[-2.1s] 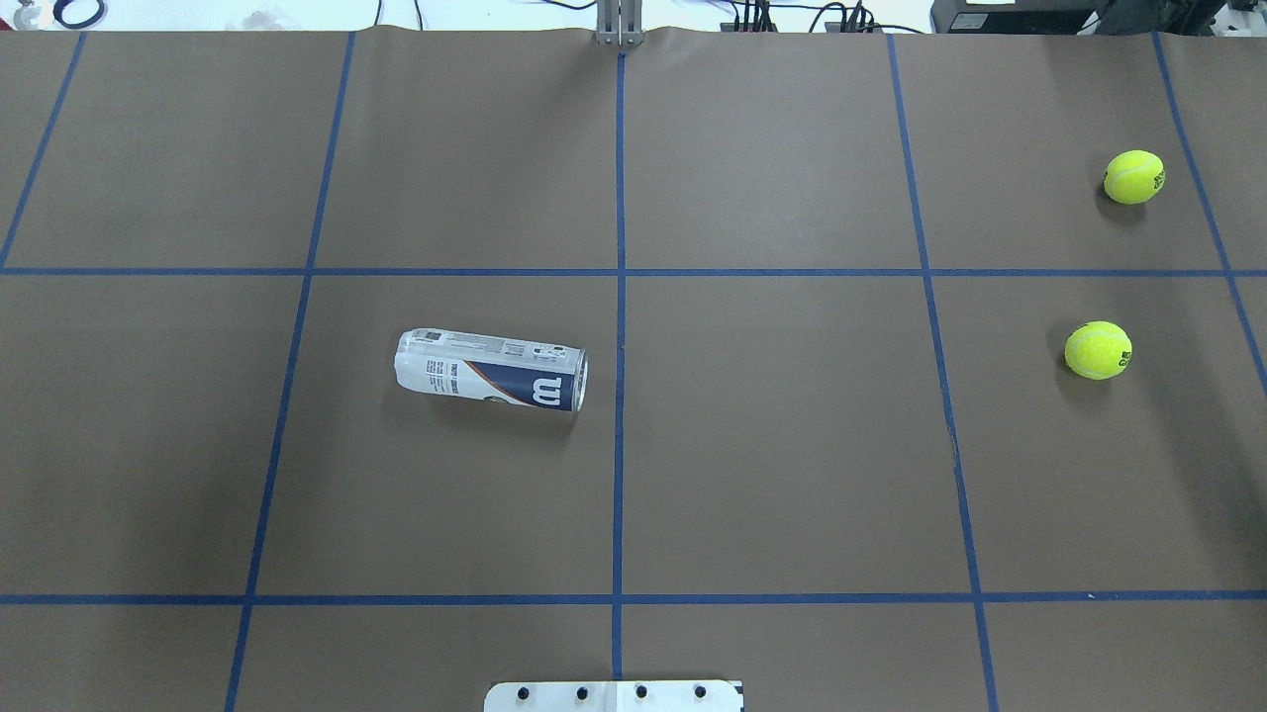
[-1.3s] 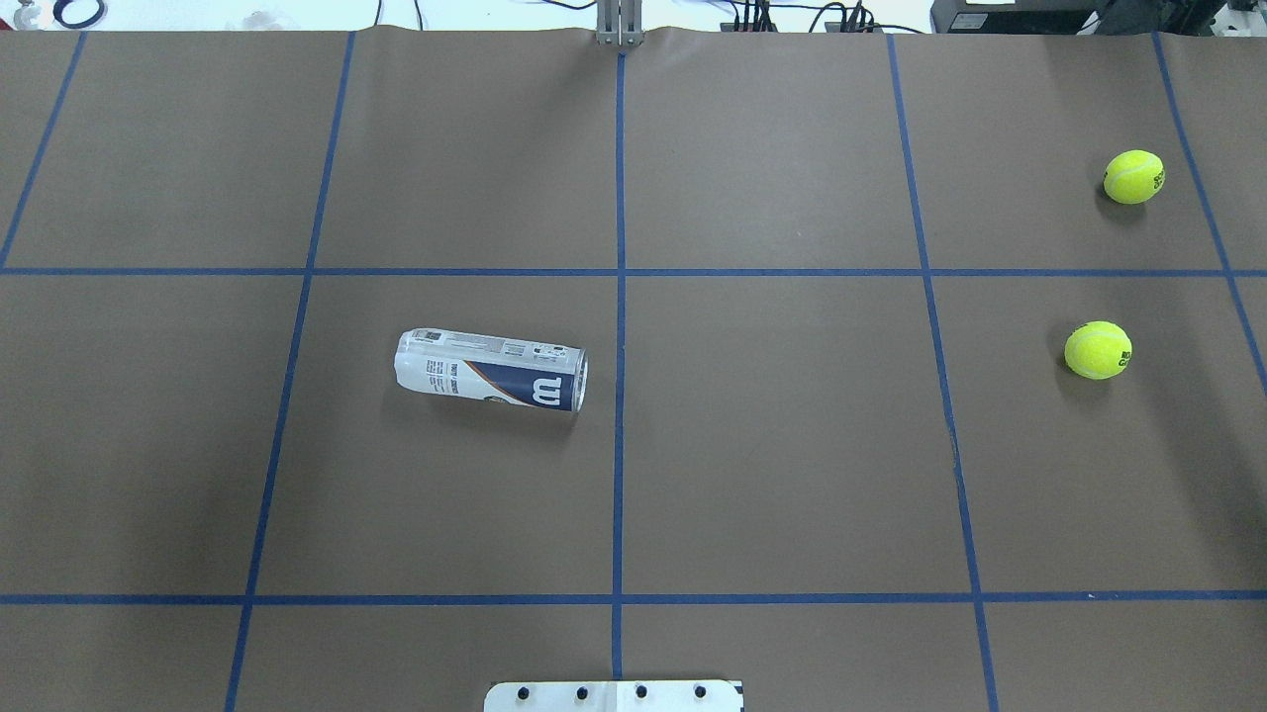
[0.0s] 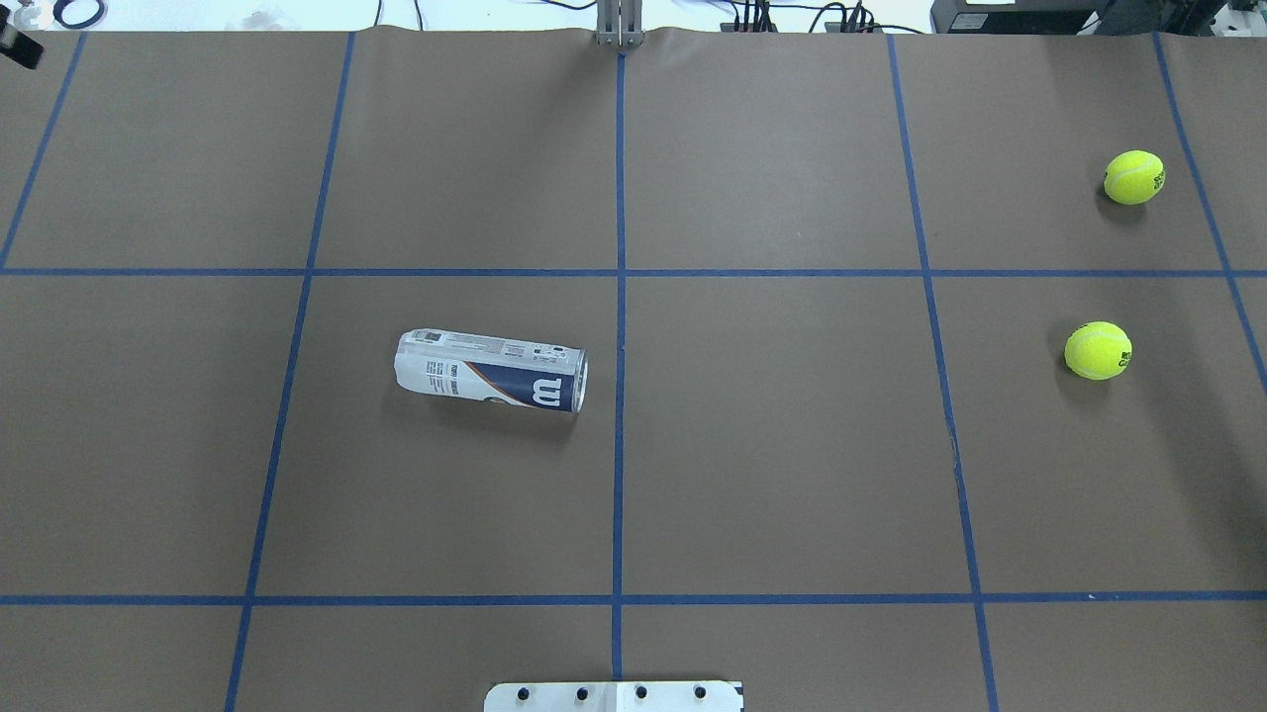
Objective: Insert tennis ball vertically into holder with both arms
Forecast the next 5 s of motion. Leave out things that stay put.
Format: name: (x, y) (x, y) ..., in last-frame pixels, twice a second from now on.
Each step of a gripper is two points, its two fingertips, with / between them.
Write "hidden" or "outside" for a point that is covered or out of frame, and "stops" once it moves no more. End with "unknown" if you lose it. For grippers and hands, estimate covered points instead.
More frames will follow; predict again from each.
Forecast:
robot's left gripper: outside/(35, 61) (239, 83)/(289, 128) (421, 154)/(447, 225) (513, 227)/(525, 307) (531, 270)/(532, 347) (572, 305)/(570, 383) (578, 310)/(575, 387) (582, 314)/(579, 388) (580, 323)/(577, 396) (581, 337)/(577, 410) (584, 350)/(582, 422)

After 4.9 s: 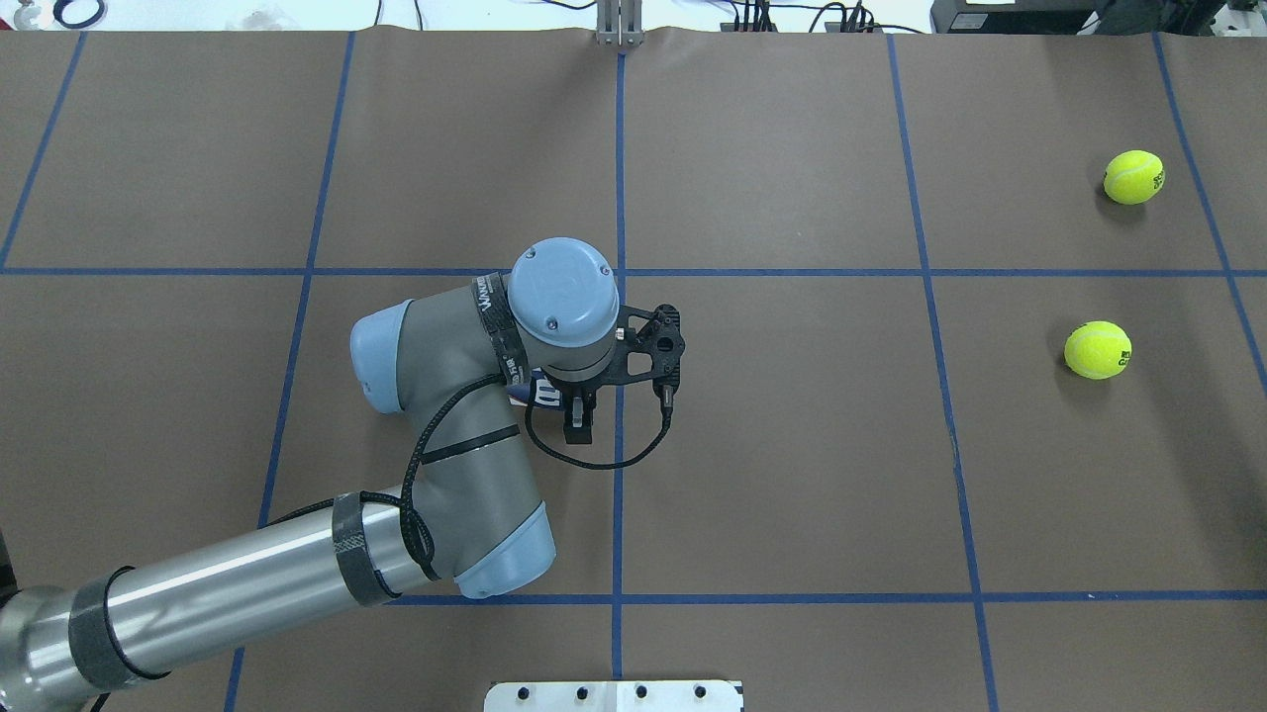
tennis ball can: (491, 370) (493, 370) (507, 362) (560, 354) (615, 331) (614, 285) (610, 247) (590, 243) (569, 240) (573, 251) (578, 263)
robot's left gripper: (584, 349)/(581, 421) (584, 347)/(581, 418) (584, 343)/(582, 402) (632, 309)/(644, 371) (700, 240)/(741, 295) (684, 174)/(736, 223) (583, 162)/(634, 205) (545, 155)/(597, 193) (544, 169)/(594, 206) (548, 180)/(597, 218) (555, 194)/(604, 232)

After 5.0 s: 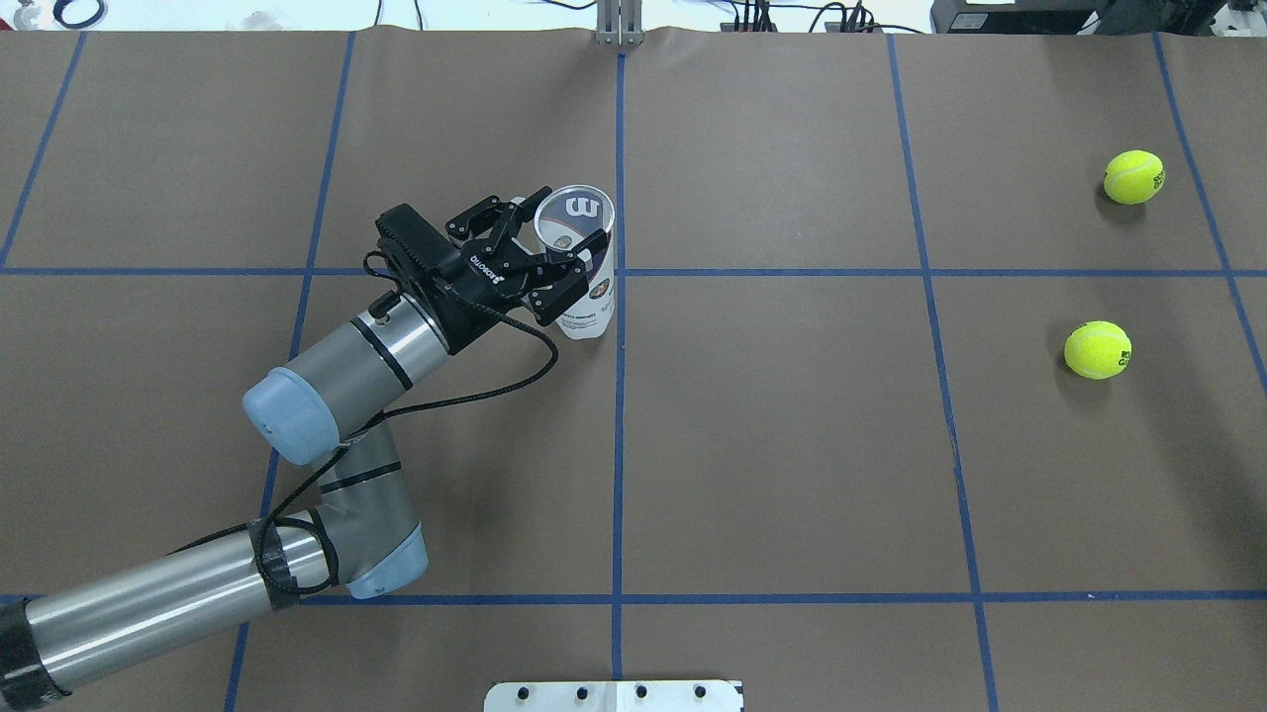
robot's left gripper: (555, 194)/(604, 232) (552, 194)/(601, 231) (550, 194)/(599, 232) (537, 194)/(596, 241) (547, 183)/(607, 231) (521, 144)/(587, 198) (391, 182)/(446, 237) (347, 243)/(393, 293) (347, 252)/(392, 299) stops
robot's right gripper: outside outside outside outside outside outside outside outside (1180, 286)/(1250, 282) (1109, 328)/(1174, 315) (1081, 346)/(1144, 330)

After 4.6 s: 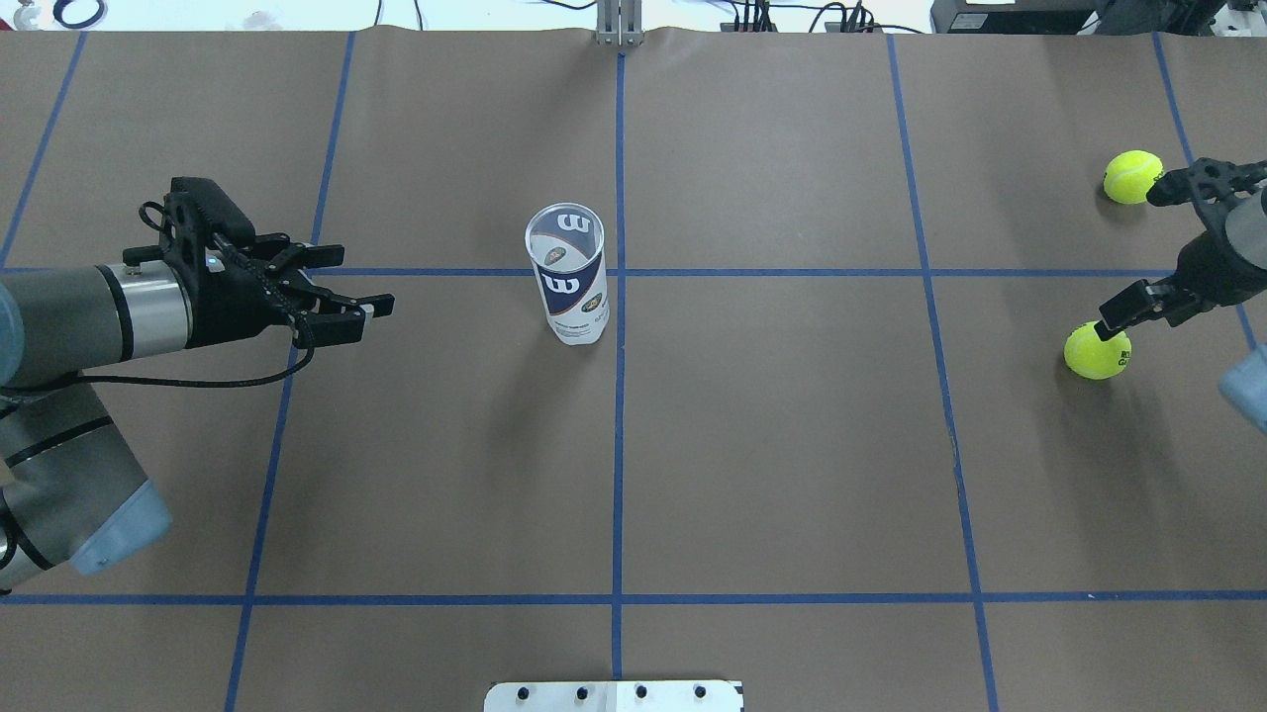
yellow tennis ball: (1097, 350) (1097, 350) (1097, 350) (1097, 350) (1097, 335) (1097, 319) (1105, 280) (1085, 240) (1053, 211) (1043, 205) (1041, 204)
robot's left gripper: (345, 256)/(391, 302) (344, 257)/(390, 303) (344, 257)/(390, 303) (343, 258)/(388, 304) (343, 258)/(389, 304) (362, 251)/(408, 297) (432, 277)/(475, 326) (468, 298)/(512, 351) (502, 305)/(546, 357) (539, 307)/(585, 357) (539, 303)/(586, 352)
robot's right gripper: (1102, 332)/(1167, 318) (1078, 348)/(1141, 331) (1068, 353)/(1130, 335) (1066, 358)/(1128, 339) (1060, 357)/(1118, 340) (1057, 335)/(1101, 321) (1073, 282)/(1116, 272) (1047, 241)/(1091, 233) (1016, 212)/(1061, 208) (1006, 203)/(1051, 201) (1005, 203)/(1051, 201)

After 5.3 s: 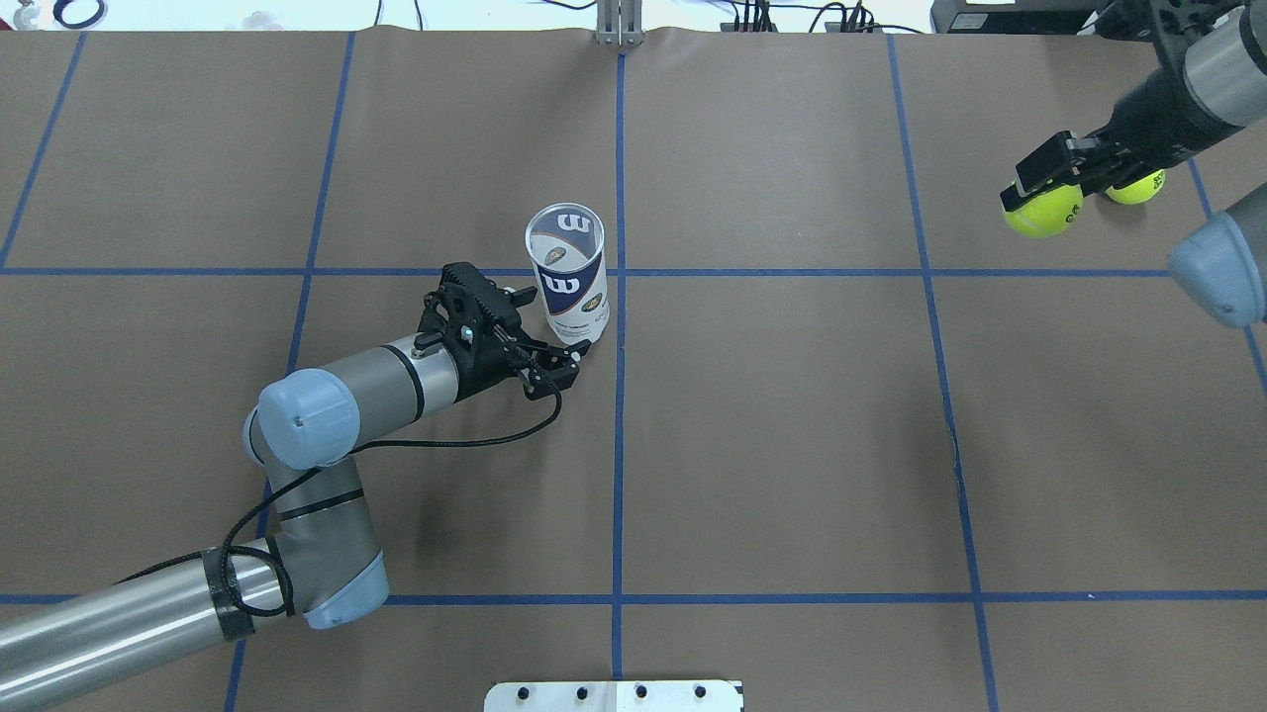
yellow tennis ball: (1041, 204) (1041, 204) (1041, 204) (1041, 204) (1029, 196) (988, 182) (895, 162) (783, 149) (681, 146) (624, 171) (594, 198)
robot's left gripper: (537, 294)/(586, 343) (543, 281)/(594, 329) (542, 272)/(594, 319) (551, 261)/(604, 307) (555, 263)/(608, 308) (560, 265)/(612, 310) (560, 265)/(613, 310) (560, 265)/(612, 310) (567, 263)/(617, 307) (578, 265)/(619, 299) (581, 262)/(621, 296)
robot's right gripper: (1005, 203)/(1051, 201) (1005, 204)/(1050, 201) (1005, 204)/(1051, 201) (1004, 203)/(1049, 201) (995, 195)/(1041, 192) (947, 181)/(994, 181) (866, 156)/(916, 164) (737, 141)/(793, 156) (639, 137)/(699, 156) (578, 161)/(641, 180) (558, 190)/(621, 206)

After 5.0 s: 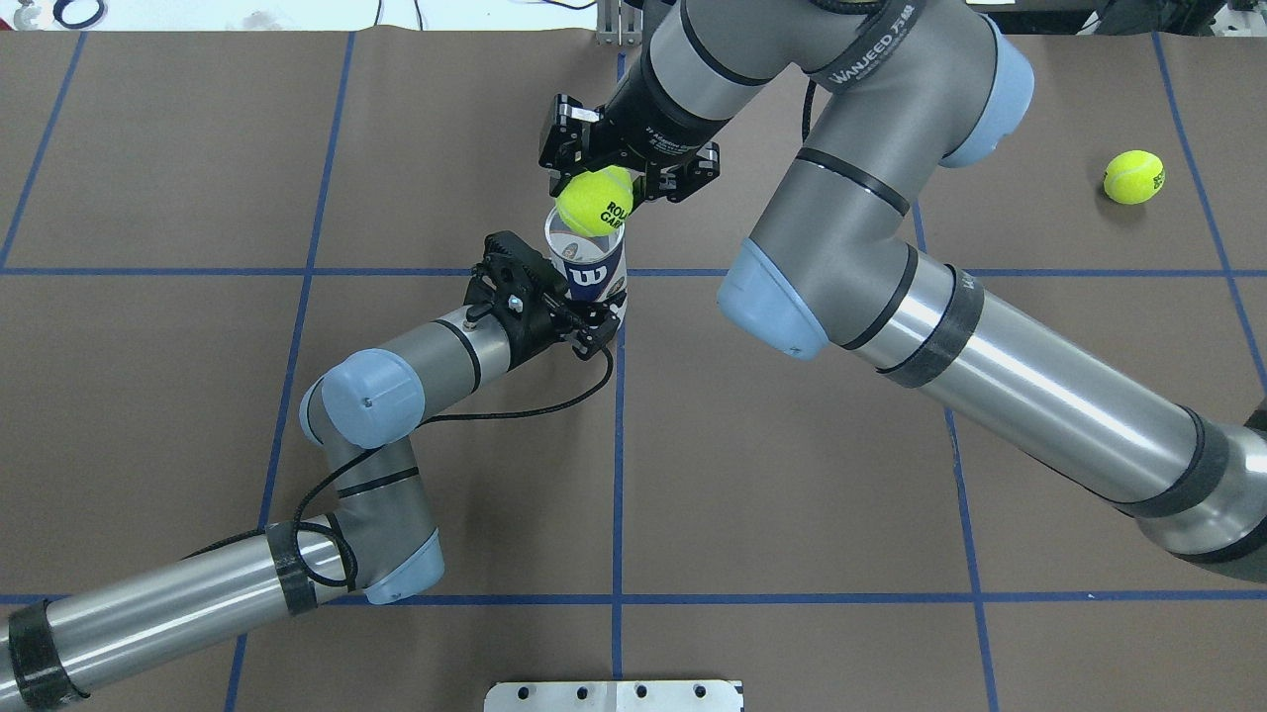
yellow tennis ball: (594, 198) (581, 193) (584, 222) (584, 223) (584, 223) (584, 223) (584, 223) (584, 223) (584, 231) (586, 261) (588, 289)
robot's right gripper: (558, 190)/(621, 206) (545, 182)/(607, 197) (539, 176)/(617, 195) (534, 170)/(622, 193) (534, 168)/(623, 191) (535, 169)/(624, 191) (538, 166)/(620, 188) (572, 170)/(582, 172) (579, 179)/(579, 179) (575, 212)/(575, 212) (572, 211)/(572, 211)

